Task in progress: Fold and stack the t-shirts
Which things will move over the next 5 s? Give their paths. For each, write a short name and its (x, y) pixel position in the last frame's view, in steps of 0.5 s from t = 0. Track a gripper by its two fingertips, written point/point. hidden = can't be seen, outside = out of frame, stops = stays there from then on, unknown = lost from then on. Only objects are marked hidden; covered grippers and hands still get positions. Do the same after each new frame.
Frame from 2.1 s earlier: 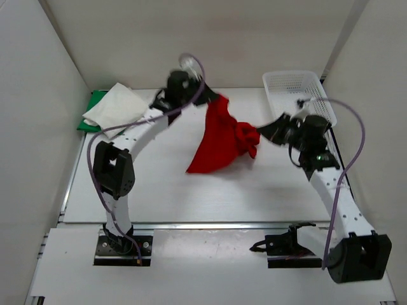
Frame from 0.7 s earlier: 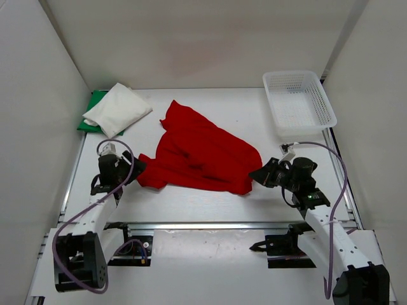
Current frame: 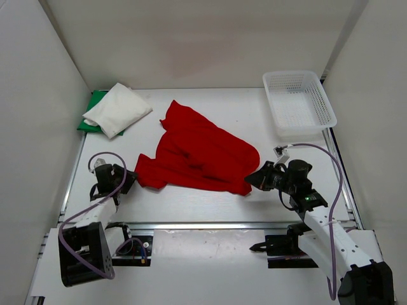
red t-shirt: (198, 153) (197, 153) (197, 154) (193, 149) (195, 127) (208, 129) (208, 133) (194, 106) (201, 137) stops
robot's left gripper: (132, 181)/(137, 173) (135, 178)/(136, 174) (133, 175)/(133, 175) (133, 164)/(133, 164) (105, 63)/(105, 63) (118, 85)/(118, 85) (129, 71)/(129, 71) (102, 57)/(102, 57) (128, 156)/(128, 156) (136, 173)/(136, 173) (130, 161)/(130, 161)
robot's right gripper: (244, 179)/(244, 179) (244, 178)/(244, 178) (244, 178)/(244, 178) (246, 174)/(246, 174) (274, 92)/(274, 92) (269, 65)/(269, 65) (277, 45)/(277, 45) (290, 51)/(290, 51) (267, 180)/(267, 180) (261, 190)/(261, 190) (260, 159)/(260, 159)

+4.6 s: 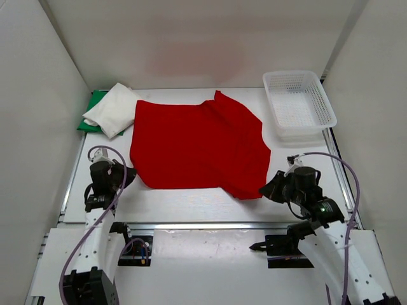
red t-shirt: (200, 145) (199, 139) (200, 134) (200, 132) (200, 132) (200, 132) (200, 132) (203, 146) (203, 155) stops
robot's left gripper: (136, 170)/(136, 170) (129, 159)/(129, 159) (129, 144)/(129, 144) (131, 145)/(131, 145) (129, 161)/(131, 156) (135, 166)/(138, 159) (138, 160)/(138, 160) (131, 171)/(131, 171) (131, 193)/(136, 186) (153, 167)/(156, 165) (193, 177)/(194, 177)
robot's right gripper: (259, 190)/(259, 190) (257, 145)/(257, 145) (258, 126)/(258, 126) (255, 117)/(255, 117) (255, 128)/(255, 128) (266, 161)/(271, 165) (267, 155)/(267, 155) (276, 174)/(276, 174) (272, 184)/(277, 189) (255, 173)/(255, 173) (245, 177)/(245, 177)

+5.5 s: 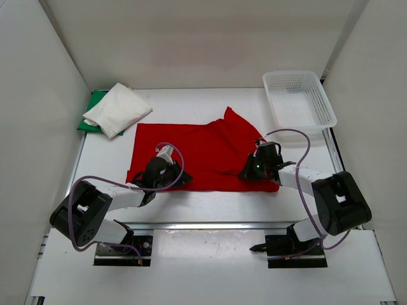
red t-shirt: (203, 156) (203, 156) (203, 156) (203, 156) (203, 156) (203, 156) (203, 156) (203, 167) stops
robot's left gripper: (191, 178)/(193, 177) (192, 178)/(193, 177) (194, 180)/(196, 180) (196, 182)/(197, 182) (195, 181)/(196, 181) (194, 181)/(195, 181) (200, 175)/(201, 175) (191, 195)/(193, 195) (175, 147)/(179, 145) (153, 135)/(159, 131) (132, 145)/(141, 139)
robot's right gripper: (238, 176)/(238, 176) (227, 149)/(227, 149) (237, 174)/(241, 175) (233, 171)/(237, 172) (229, 166)/(229, 166) (219, 150)/(222, 150) (234, 168)/(234, 168) (238, 189)/(239, 189) (233, 135)/(236, 135) (223, 124)/(233, 125) (222, 119)/(230, 120)

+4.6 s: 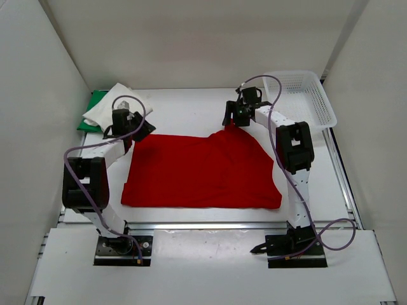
robot's left gripper: (148, 133)/(155, 127) (131, 145)/(141, 139) (134, 143)/(142, 139) (133, 143)/(142, 137) (129, 142)/(137, 137) (130, 136)/(139, 131) (135, 135)/(143, 131) (137, 133)/(140, 132) (138, 128)/(138, 128) (133, 127)/(133, 127) (127, 138)/(127, 138)
robot's right gripper: (223, 124)/(233, 124) (223, 119)/(231, 119) (226, 117)/(230, 117) (227, 116)/(227, 116) (239, 118)/(239, 118) (251, 128)/(251, 128) (243, 128)/(243, 128) (245, 128)/(245, 128) (253, 106)/(253, 106) (256, 130)/(256, 130) (262, 150)/(262, 150)

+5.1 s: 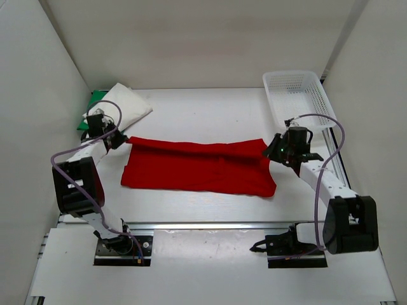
robot's left gripper: (127, 138)/(127, 138) (125, 153)/(126, 153) (125, 149)/(129, 144) (168, 147)/(173, 144) (157, 163)/(160, 160) (145, 156)/(148, 153) (144, 172)/(145, 170) (164, 149)/(166, 148) (169, 154)/(171, 153) (160, 151)/(162, 149) (149, 153)/(149, 150)
robot's right gripper: (263, 153)/(263, 153) (265, 178)/(265, 178) (260, 170)/(260, 170) (232, 167)/(238, 166) (232, 180)/(232, 180) (235, 174)/(236, 174) (235, 192)/(235, 192) (255, 164)/(256, 164) (255, 152)/(258, 153) (261, 154)/(261, 154) (266, 151)/(269, 153)

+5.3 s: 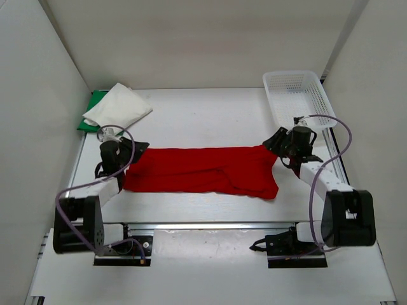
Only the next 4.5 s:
red t-shirt: (203, 171) (203, 172) (198, 162) (193, 151) (188, 141) (208, 146) (220, 150) (222, 151) (222, 154) (220, 149)
robot's left gripper: (146, 146)/(147, 144) (133, 173)/(134, 171) (149, 154)/(151, 152) (163, 182)/(165, 180) (164, 161)/(167, 160) (168, 165)/(172, 164) (178, 188)/(185, 188) (193, 201)/(203, 203) (204, 206)/(204, 206) (193, 205)/(193, 205)
robot's right gripper: (264, 143)/(267, 145) (241, 163)/(241, 163) (220, 128)/(220, 128) (200, 107)/(204, 107) (182, 172)/(190, 171) (202, 171)/(202, 171) (240, 178)/(246, 179) (249, 199)/(254, 201) (246, 210)/(246, 210) (242, 204)/(242, 204)

